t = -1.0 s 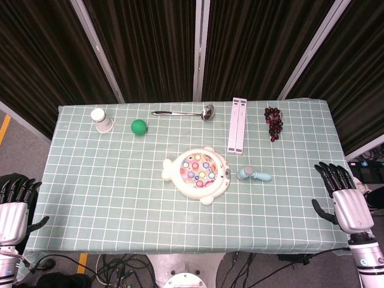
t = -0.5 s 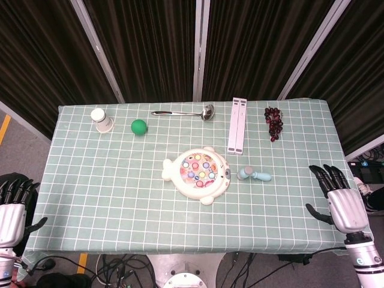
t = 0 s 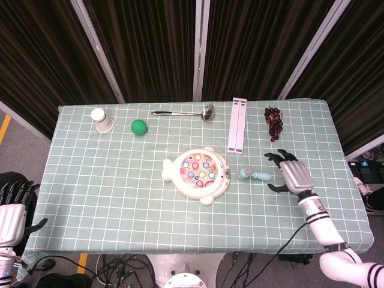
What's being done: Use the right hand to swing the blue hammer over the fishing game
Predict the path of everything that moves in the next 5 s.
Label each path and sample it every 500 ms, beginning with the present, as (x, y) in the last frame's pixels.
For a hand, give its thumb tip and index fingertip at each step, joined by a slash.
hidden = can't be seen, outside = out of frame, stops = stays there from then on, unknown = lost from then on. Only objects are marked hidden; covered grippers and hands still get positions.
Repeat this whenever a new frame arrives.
blue toy hammer: (253, 174) (253, 174) (253, 174) (253, 174) (252, 173) (248, 172) (223, 166) (208, 171) (201, 169) (201, 167) (245, 164)
right robot hand: (268, 185)/(265, 155) (256, 181)/(254, 162) (250, 178)/(249, 165) (249, 177)/(248, 166) (248, 176)/(248, 165) (245, 175)/(244, 163) (221, 169)/(217, 157) (207, 173)/(202, 161) (200, 172)/(194, 159) (200, 169)/(194, 156) (242, 167)/(240, 154)

